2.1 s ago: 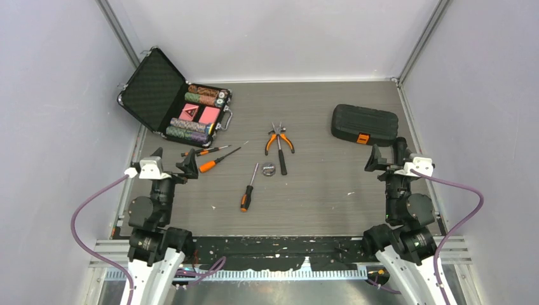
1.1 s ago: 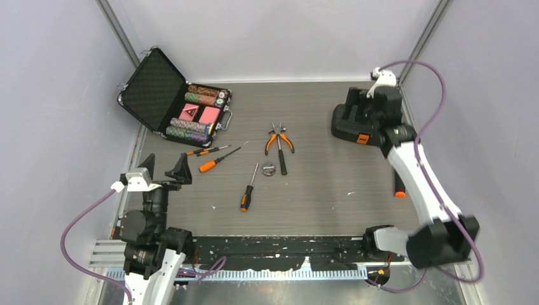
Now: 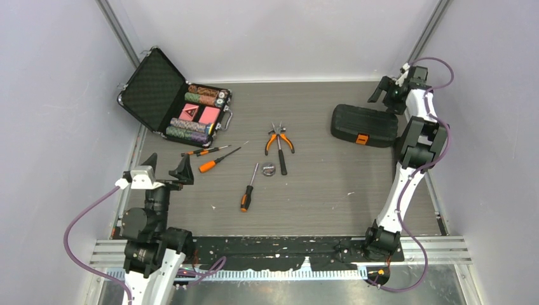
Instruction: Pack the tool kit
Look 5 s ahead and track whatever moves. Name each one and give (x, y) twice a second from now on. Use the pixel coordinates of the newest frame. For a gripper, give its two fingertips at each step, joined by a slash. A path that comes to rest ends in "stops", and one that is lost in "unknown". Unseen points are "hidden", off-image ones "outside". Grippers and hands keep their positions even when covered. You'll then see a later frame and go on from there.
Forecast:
black tool case with orange latch: (364, 126) (345, 140) (330, 152) (325, 152) (317, 154) (315, 155) (314, 159) (317, 166) (316, 168) (314, 175) (312, 182)
robot's left gripper: (158, 153)/(188, 152) (158, 153)/(188, 153) (176, 150)/(201, 149) (219, 160)/(235, 156) (255, 164)/(272, 162) (259, 167)/(277, 166) (255, 171)/(274, 171) (268, 163)/(288, 163) (287, 163)/(304, 163) (297, 177)/(305, 177) (282, 192)/(296, 192)
robot's right gripper: (368, 102)/(385, 110) (349, 139)/(365, 150) (335, 128)/(352, 136) (326, 142)/(342, 147) (323, 167)/(338, 171) (323, 159)/(335, 163) (325, 172)/(332, 174) (334, 167)/(340, 169) (331, 160)/(337, 163) (332, 164)/(336, 166) (328, 181)/(337, 184)

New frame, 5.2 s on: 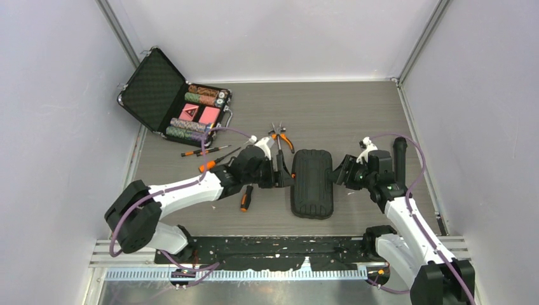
robot's left gripper: (279, 182)/(294, 181) (285, 174)/(298, 173) (283, 175)/(295, 174) (284, 175)/(291, 174) (284, 176)/(289, 176) (286, 176)/(289, 175) (284, 176)/(286, 175) (270, 185)/(276, 182) (276, 178)/(285, 174) (277, 179)/(290, 173) (283, 170)/(297, 166)
robot's right gripper: (329, 176)/(339, 179) (324, 176)/(333, 179) (323, 175)/(331, 177) stops

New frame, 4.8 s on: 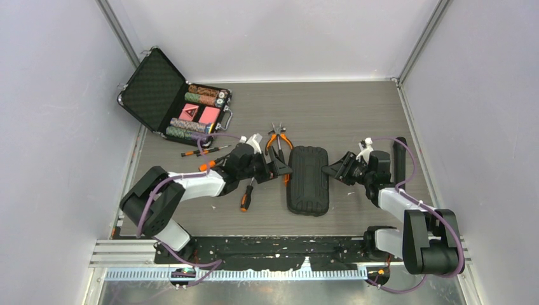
robot's left gripper: (278, 176)/(292, 170) (287, 164)/(302, 160) (287, 173)/(304, 170) (291, 179)/(308, 176) (305, 164)/(320, 164) (271, 185)/(286, 181) (262, 183)/(275, 177) (258, 185)/(270, 179) (261, 189)/(274, 184) (264, 185)/(277, 180) (210, 171)/(226, 165)
robot's right gripper: (324, 171)/(329, 174) (324, 171)/(329, 174) (324, 171)/(329, 174) (322, 167)/(327, 170) (317, 171)/(326, 175) (331, 171)/(345, 173) (308, 182)/(324, 175) (292, 191)/(312, 179) (298, 184)/(315, 175) (304, 170)/(318, 163) (287, 198)/(294, 187)

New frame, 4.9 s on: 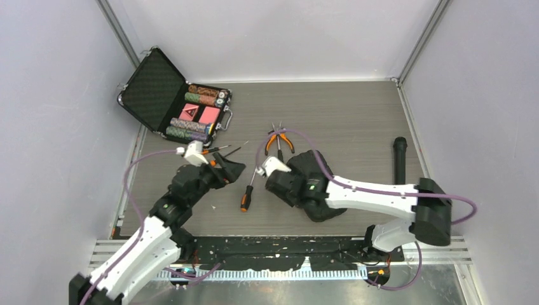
robot's left gripper: (229, 170)/(243, 164) (192, 178)/(211, 171) (192, 180)/(211, 173) (192, 180)/(212, 174) (194, 180)/(214, 174) (227, 179)/(247, 184) (277, 175)/(291, 193) (294, 178)/(304, 196) (296, 183)/(303, 199) (296, 190)/(300, 201) (295, 188)/(298, 195)
robot's right gripper: (291, 192)/(300, 180) (286, 194)/(290, 188) (290, 195)/(293, 190) (292, 192)/(293, 189) (290, 192)/(294, 184) (313, 180)/(329, 172) (327, 171)/(342, 175) stops

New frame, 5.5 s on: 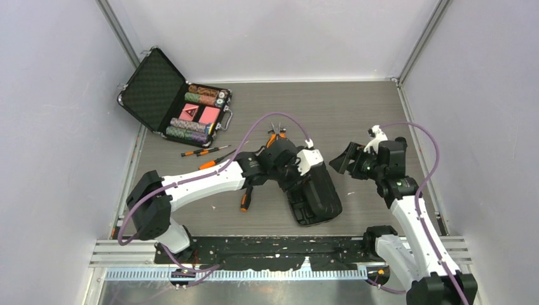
black tool case with orange latch: (311, 188) (310, 186) (310, 184) (311, 181) (315, 177) (316, 175) (315, 175) (314, 174) (312, 173) (313, 173) (330, 182)
robot's left gripper: (297, 178)/(301, 186) (305, 171)/(308, 179) (305, 171)/(309, 178) (305, 166)/(310, 175) (275, 155)/(295, 168) (278, 170)/(300, 174) (286, 173)/(306, 175) (289, 173)/(290, 173) (283, 166)/(285, 167) (280, 159)/(282, 159) (295, 174)/(297, 173)
robot's right gripper: (331, 163)/(346, 166) (328, 172)/(345, 168) (316, 191)/(333, 186) (316, 188)/(332, 184) (324, 184)/(337, 182) (326, 183)/(337, 181) (326, 183)/(337, 181) (338, 176)/(356, 178) (338, 172)/(363, 174) (335, 176)/(356, 179) (333, 175)/(353, 179)

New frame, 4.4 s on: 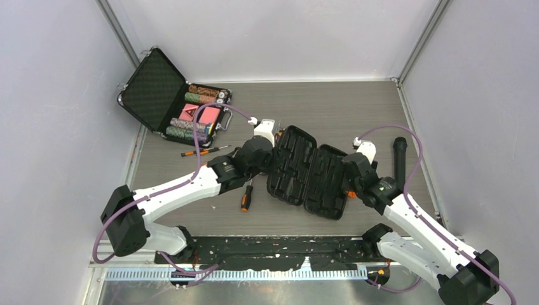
black tool case with orange latch: (311, 172) (330, 182) (330, 185) (329, 185) (325, 177) stops
robot's left gripper: (279, 159)/(281, 159) (294, 172)/(296, 172) (274, 166)/(294, 163) (220, 143)/(242, 139) (201, 162)/(224, 160) (203, 170)/(228, 169) (212, 170)/(235, 168) (220, 175)/(242, 174) (234, 184)/(253, 185) (243, 190)/(255, 192) (246, 192)/(249, 192)
robot's right gripper: (336, 177)/(357, 180) (333, 174)/(353, 178) (326, 179)/(342, 181) (322, 182)/(333, 183) (317, 173)/(326, 172) (317, 155)/(333, 153) (319, 163)/(337, 162) (317, 165)/(337, 163) stops

